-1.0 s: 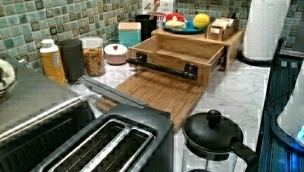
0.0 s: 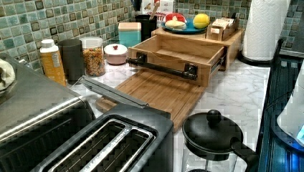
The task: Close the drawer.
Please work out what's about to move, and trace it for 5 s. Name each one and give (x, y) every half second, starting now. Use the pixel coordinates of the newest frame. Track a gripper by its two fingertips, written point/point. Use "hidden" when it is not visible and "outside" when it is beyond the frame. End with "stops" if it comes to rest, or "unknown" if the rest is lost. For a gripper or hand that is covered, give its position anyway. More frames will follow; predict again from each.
wooden drawer with black handle: (175, 59) (175, 59) (175, 59) (175, 59) (175, 59) (175, 59) (175, 59) (175, 59) (180, 55) (188, 49) (193, 45)
black robot gripper: (135, 10)/(138, 10) (135, 24)/(138, 23) (144, 43)/(148, 43) (139, 55)/(142, 54) (144, 64)/(147, 64) (145, 71)/(148, 70) (148, 73)/(151, 73) (150, 73)/(153, 73) (157, 68)/(161, 68) (169, 60)/(172, 60) (176, 55)/(179, 54)

